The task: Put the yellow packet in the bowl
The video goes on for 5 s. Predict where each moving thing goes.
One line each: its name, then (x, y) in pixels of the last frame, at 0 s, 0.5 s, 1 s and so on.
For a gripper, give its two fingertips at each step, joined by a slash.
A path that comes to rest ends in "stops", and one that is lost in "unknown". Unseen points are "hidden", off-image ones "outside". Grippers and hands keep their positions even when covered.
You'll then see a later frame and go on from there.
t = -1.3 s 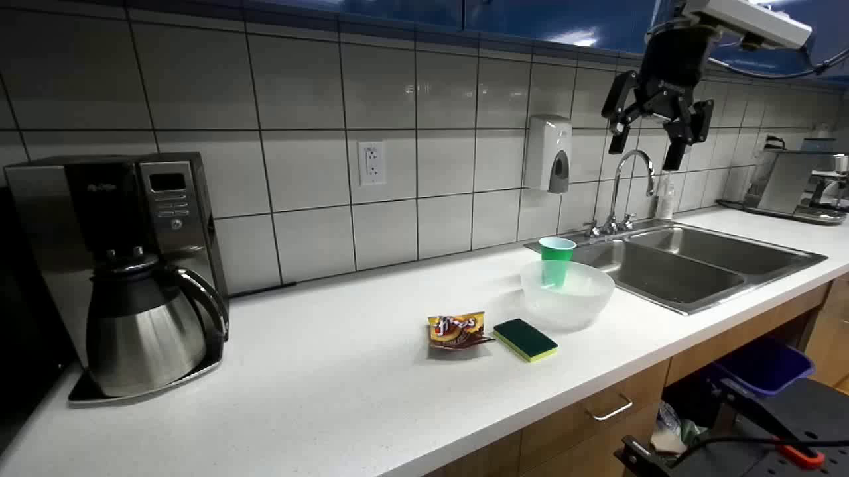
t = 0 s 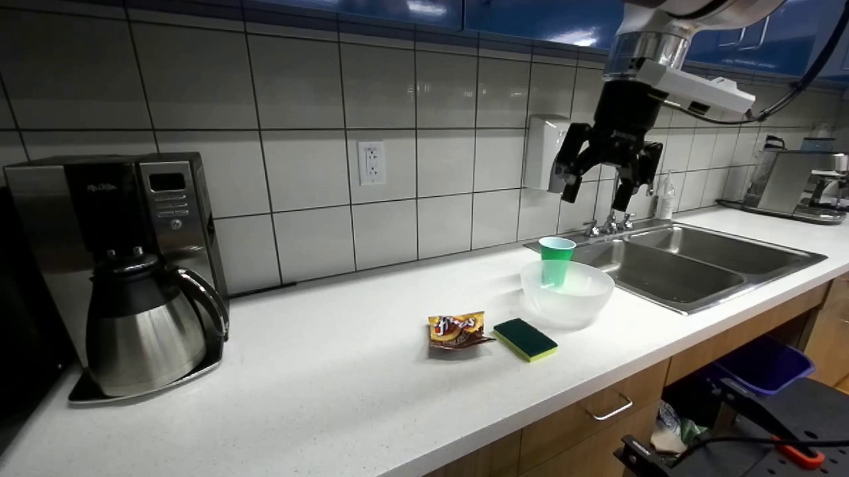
gripper: (616, 209)/(571, 203) (582, 241)/(539, 237) (554, 273)/(513, 275) (529, 290)/(490, 295) (518, 305)/(482, 313) (503, 312)/(467, 320) (494, 321)/(457, 329) (486, 323)/(450, 331) (476, 328)/(451, 333) (463, 332)/(459, 333) (461, 330)/(460, 330)

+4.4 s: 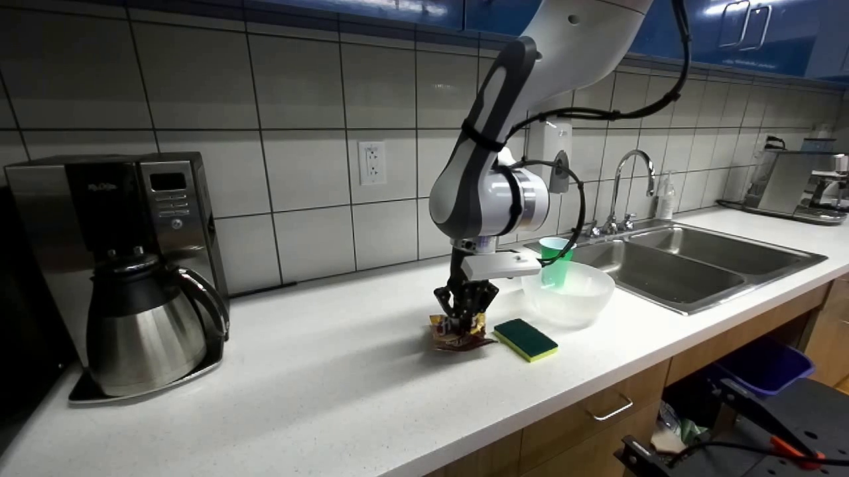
yellow and brown snack packet: (460, 333) (459, 330) (471, 299) (486, 261) (517, 244) (554, 254) (574, 270) (581, 286) (580, 297) stops
gripper: (465, 331)/(458, 333) (461, 332)/(461, 332) (462, 297)/(461, 297) (480, 255)/(479, 255) (519, 240)/(519, 240) (561, 251)/(561, 251) (583, 273)/(583, 273) (583, 289)/(582, 289) (585, 295)/(568, 296) (583, 281)/(549, 283) (569, 270)/(535, 272)

